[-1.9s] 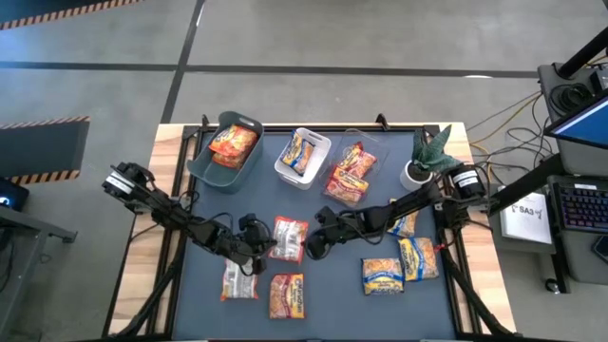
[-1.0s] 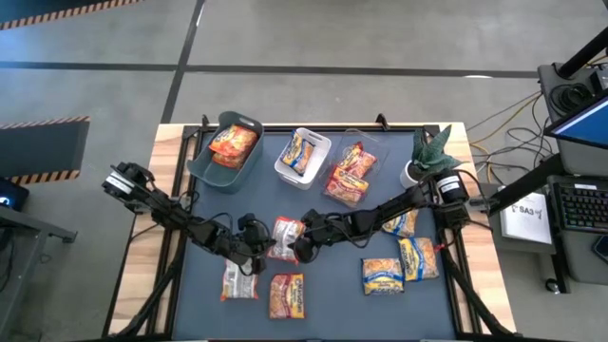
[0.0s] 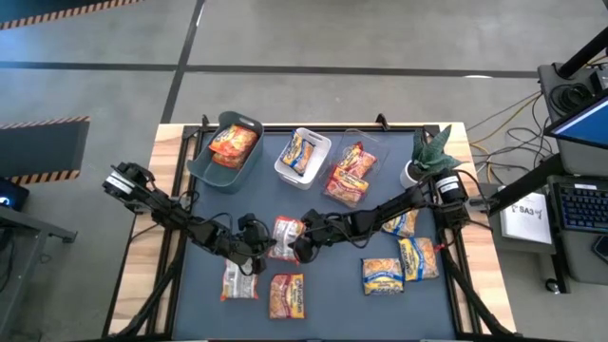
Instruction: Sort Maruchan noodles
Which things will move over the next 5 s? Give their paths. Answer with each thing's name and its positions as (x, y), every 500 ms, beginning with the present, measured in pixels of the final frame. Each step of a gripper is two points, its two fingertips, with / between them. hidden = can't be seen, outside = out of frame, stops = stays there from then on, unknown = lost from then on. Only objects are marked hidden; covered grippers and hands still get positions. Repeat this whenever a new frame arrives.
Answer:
orange and white noodle packet: (287, 239) (287, 239) (286, 238) (284, 237) (274, 221) (252, 183) (238, 156) (225, 147) (220, 143) (219, 151) (216, 168)
robot's left gripper: (276, 242)/(276, 242) (276, 242)/(276, 242) (276, 241)/(276, 241) (269, 232)/(269, 232) (259, 208)/(259, 208) (229, 165)/(229, 165) (215, 155)/(215, 155) (213, 154)/(213, 154) (202, 145)/(202, 145) stops
robot's right gripper: (288, 245)/(296, 235) (289, 244)/(296, 235) (290, 243)/(295, 237) (288, 239)/(291, 232) (287, 232)/(287, 232) (262, 197)/(262, 197) (255, 149)/(255, 149) (233, 148)/(233, 148) (231, 151)/(231, 151) (233, 148)/(233, 148) (231, 160)/(232, 153)

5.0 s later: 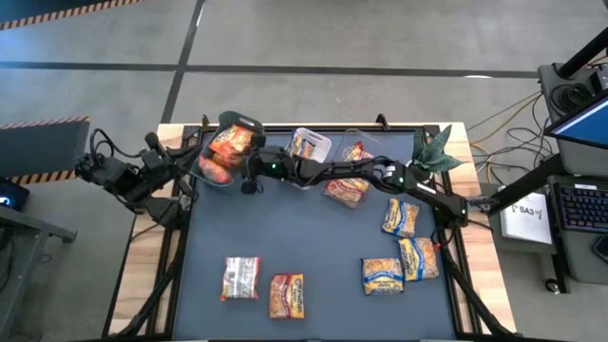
orange and white noodle packet: (240, 278) (240, 278) (240, 278) (240, 278) (240, 278) (241, 277) (246, 264) (247, 260) stops
robot's left gripper: (203, 147)/(203, 147) (210, 155)/(210, 155) (245, 203)/(245, 203) (249, 260)/(249, 260) (235, 303)/(235, 303) (234, 297)/(234, 297) (237, 276)/(237, 276) (241, 275)/(241, 275) (238, 272)/(238, 272) stops
robot's right gripper: (231, 160)/(232, 153) (242, 178)/(242, 170) (286, 221)/(286, 217) (294, 260)/(295, 256) (285, 261)/(285, 257) (273, 259)/(275, 253) (260, 248)/(265, 236) (261, 245)/(267, 232) (261, 248)/(268, 234) stops

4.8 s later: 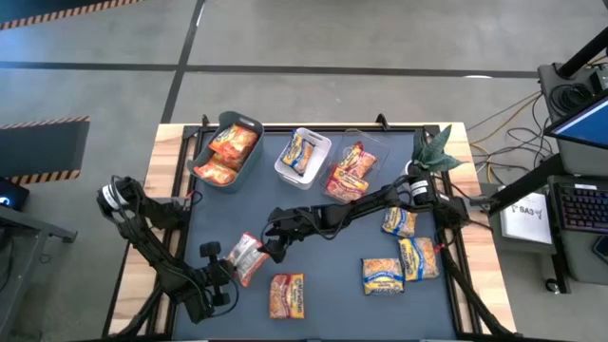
orange and white noodle packet: (246, 258) (245, 258) (244, 259) (245, 261) (245, 262) (248, 260) (268, 246) (282, 233) (281, 234) (280, 239) (281, 241)
robot's left gripper: (235, 268)/(235, 268) (236, 269)/(236, 269) (236, 270)/(236, 270) (237, 272)/(237, 272) (235, 273)/(235, 273) (238, 282)/(238, 282) (241, 262)/(241, 262) (254, 234)/(255, 238) (262, 231)/(265, 246) (268, 232)/(272, 247) (272, 235)/(275, 245)
robot's right gripper: (258, 249)/(265, 234) (254, 255)/(260, 242) (245, 264)/(249, 252) (247, 262)/(250, 255) (248, 261)/(249, 255) (251, 261)/(251, 256) (276, 249)/(276, 242) (289, 237)/(289, 230) (287, 237)/(287, 229) (286, 242)/(285, 234) (285, 243)/(285, 235)

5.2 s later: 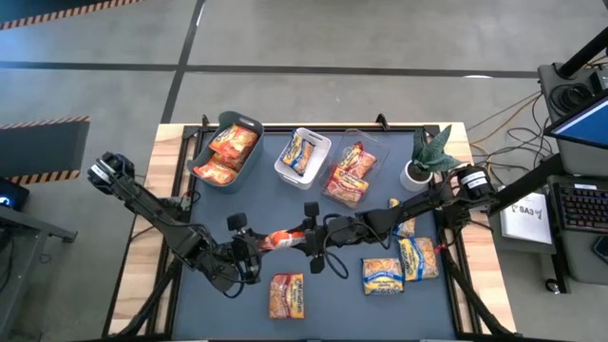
orange and white noodle packet: (281, 240) (281, 239) (268, 221) (246, 191) (225, 161) (221, 157) (221, 160) stops
robot's left gripper: (273, 237)/(275, 244) (272, 236)/(274, 243) (267, 228)/(270, 235) (257, 192)/(260, 199) (223, 158)/(226, 165) (204, 149)/(210, 154) (209, 151)/(213, 155) (210, 149)/(217, 156) (208, 148)/(217, 158) (207, 147)/(216, 159) (209, 142)/(219, 155)
robot's right gripper: (285, 244)/(285, 234) (285, 244)/(285, 231) (294, 242)/(293, 220) (313, 231)/(312, 209) (316, 231)/(315, 210) stops

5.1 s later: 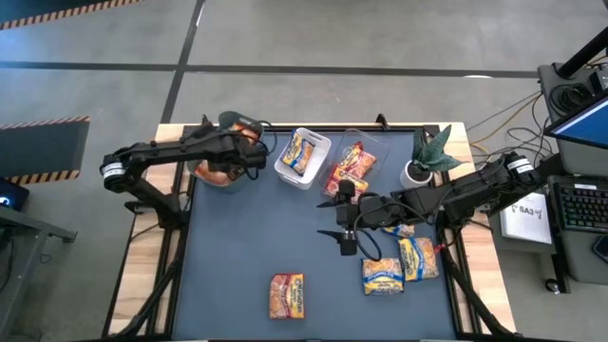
blue and yellow noodle packet: (383, 276) (383, 276) (383, 276) (383, 276) (383, 276) (383, 276) (383, 276) (383, 276) (334, 260) (294, 245) (287, 240)
robot's left gripper: (213, 141)/(223, 154) (253, 166)/(260, 183) (267, 220)/(267, 239) (279, 241)/(276, 260) (274, 217)/(276, 230) (274, 212)/(276, 225) (274, 212)/(276, 225) (273, 212)/(276, 225) (273, 213)/(276, 225) (276, 218)/(278, 231) (271, 238)/(271, 248)
robot's right gripper: (318, 230)/(317, 208) (320, 231)/(320, 210) (318, 230)/(319, 210) (313, 237)/(317, 224) (323, 265)/(329, 256) (367, 279)/(372, 274) (374, 277)/(374, 277) (335, 256)/(335, 256) (384, 276)/(384, 276) (342, 248)/(342, 248) (322, 247)/(322, 246)

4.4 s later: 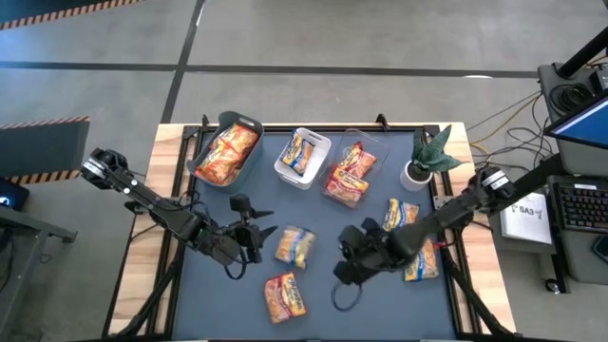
blue and yellow noodle packet: (295, 246) (289, 241) (285, 239) stops
robot's left gripper: (274, 212)/(277, 225) (270, 236)/(270, 247) (271, 242)/(271, 247) (270, 243)/(270, 245) (272, 236)/(272, 239) (271, 234)/(271, 236) (267, 235)/(267, 237) (268, 239)/(269, 242) (273, 244)/(273, 246) (270, 242)/(270, 245) (266, 242)/(267, 244)
robot's right gripper: (340, 248)/(340, 248) (328, 250)/(328, 250) (304, 244)/(309, 238) (299, 242)/(308, 230) (301, 250)/(310, 236) (298, 255)/(308, 242) (288, 251)/(297, 239) (292, 248)/(301, 236) stops

